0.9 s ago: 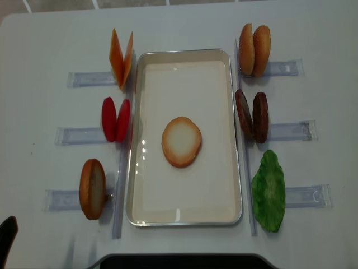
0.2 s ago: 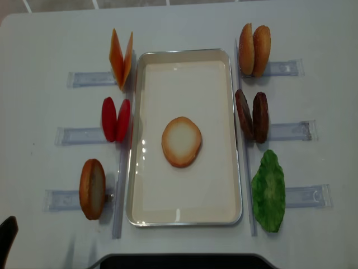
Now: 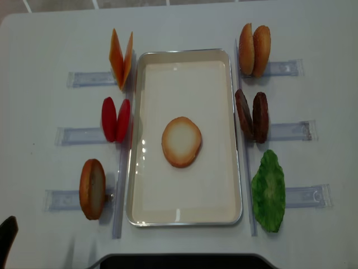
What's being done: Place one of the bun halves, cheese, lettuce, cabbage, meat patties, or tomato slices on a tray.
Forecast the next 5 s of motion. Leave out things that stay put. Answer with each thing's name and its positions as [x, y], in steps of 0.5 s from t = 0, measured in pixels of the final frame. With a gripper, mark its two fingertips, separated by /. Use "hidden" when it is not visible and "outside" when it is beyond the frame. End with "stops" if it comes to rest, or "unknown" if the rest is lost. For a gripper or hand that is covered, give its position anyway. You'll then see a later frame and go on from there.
green lettuce leaf: [270, 191] [270, 191] [270, 191] [270, 191] [270, 191] [270, 191] [270, 189] [254, 110] [265, 87] [245, 89] [191, 89]
right gripper: outside outside outside [330, 147]/[357, 149] [300, 174]/[332, 175] [273, 185]/[302, 185] [270, 182]/[281, 183] [256, 101]/[261, 103] [266, 77]/[271, 79] [244, 79]/[249, 82] [191, 78]/[196, 82]

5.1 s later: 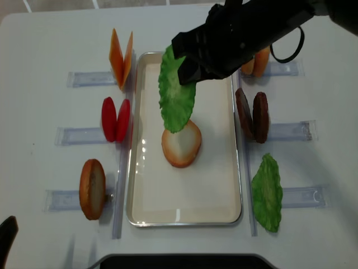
green lettuce leaf: [177, 89] [171, 120] [168, 130] [172, 137] [180, 142] stops
right gripper: [177, 78]/[182, 82] [170, 108]/[175, 112] [166, 117]/[171, 122] [169, 121]/[173, 126] [183, 109]/[216, 98] outside outside outside outside outside outside

